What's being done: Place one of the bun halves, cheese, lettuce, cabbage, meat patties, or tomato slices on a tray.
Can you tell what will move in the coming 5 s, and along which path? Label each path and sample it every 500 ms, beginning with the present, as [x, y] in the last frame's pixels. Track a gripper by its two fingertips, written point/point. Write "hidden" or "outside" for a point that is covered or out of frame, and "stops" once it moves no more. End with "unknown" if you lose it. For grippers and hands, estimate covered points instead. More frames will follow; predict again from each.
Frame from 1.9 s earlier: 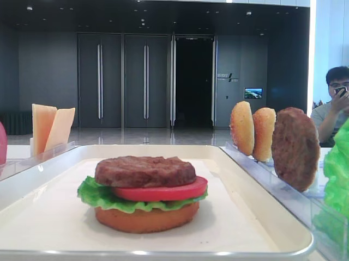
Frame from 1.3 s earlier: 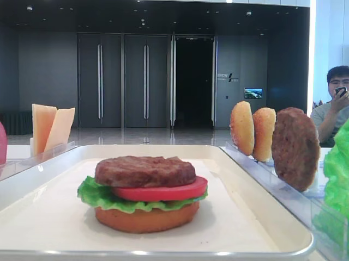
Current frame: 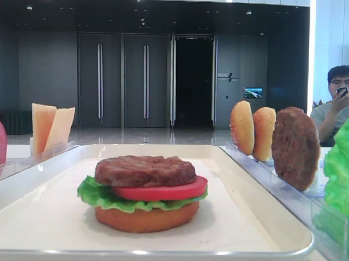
pale yellow cheese slice: [59, 133] [59, 133] [59, 133] [59, 133] [59, 133] [59, 133] [59, 133] [58, 133] [60, 126] [81, 76] [69, 32]
black robot gripper: outside outside [9, 72]/[21, 69] [41, 80]/[67, 77] [57, 91]/[82, 90] [55, 100]/[78, 100] [55, 107]/[73, 107] [55, 114]/[68, 115] [58, 110]/[65, 111] [78, 59]/[82, 60] outside

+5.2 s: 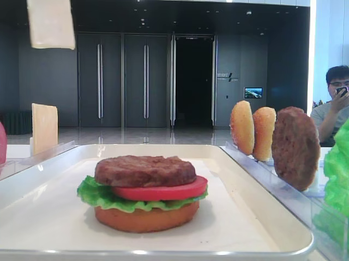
pale yellow cheese slice: [51, 20] [40, 29] [100, 27] [171, 18] [156, 49] [154, 101] [149, 116] [143, 129] [132, 145] [123, 163] [123, 163]
black robot gripper: outside [33, 0]/[37, 0] [77, 0]/[83, 0] [138, 0]/[146, 0] [128, 24]/[138, 17] [126, 76]/[136, 68] [121, 90]/[131, 83] [115, 103]/[126, 97] [99, 114]/[112, 102] [72, 109]/[89, 79] [39, 70]/[63, 36]

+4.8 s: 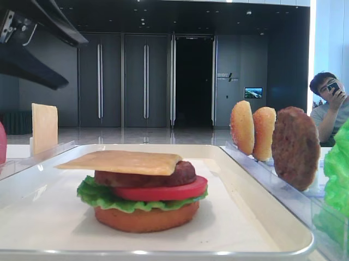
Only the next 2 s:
black robot gripper: [63, 85]/[84, 42] [21, 59]/[47, 32] outside outside outside

